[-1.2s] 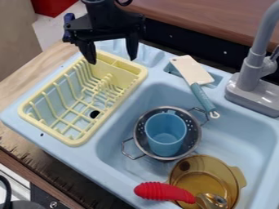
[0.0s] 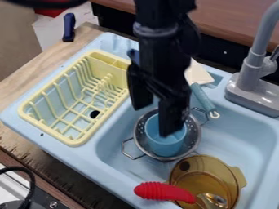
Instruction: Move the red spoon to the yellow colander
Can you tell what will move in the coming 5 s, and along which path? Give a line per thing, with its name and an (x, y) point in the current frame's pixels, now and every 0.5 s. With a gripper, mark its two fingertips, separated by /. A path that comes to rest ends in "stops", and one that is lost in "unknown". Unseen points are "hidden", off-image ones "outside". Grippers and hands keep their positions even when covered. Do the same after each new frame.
red-handled spoon: (180, 195) (180, 195) (180, 196) (181, 197) (181, 195) (184, 190) (187, 182) (174, 163) (151, 130) (127, 98) (109, 75)
amber transparent pot: (205, 184) (205, 184) (205, 184) (205, 184) (206, 184) (209, 183) (213, 181) (209, 182) stops
black robot gripper: (139, 108)/(167, 134) (146, 132)/(161, 166) (147, 154)/(153, 189) (147, 167)/(149, 203) (154, 174)/(155, 204) (161, 178)/(161, 199) (167, 180)/(165, 191) (155, 155)/(153, 165) (130, 124)/(130, 133) (105, 92)/(108, 101) (88, 70)/(93, 78)

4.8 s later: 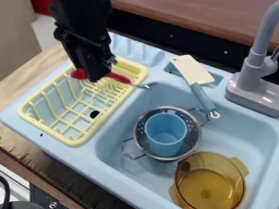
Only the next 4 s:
red-handled spoon: (112, 79) (104, 69) (96, 60) (109, 67) (109, 83) stops
black robot gripper: (90, 73)/(94, 81) (85, 66)/(90, 73) (80, 59)/(86, 64) (88, 71)/(98, 77) (102, 87)/(108, 89) (95, 84)/(110, 89) (88, 74)/(116, 86) (92, 68)/(123, 80) (106, 62)/(138, 76)

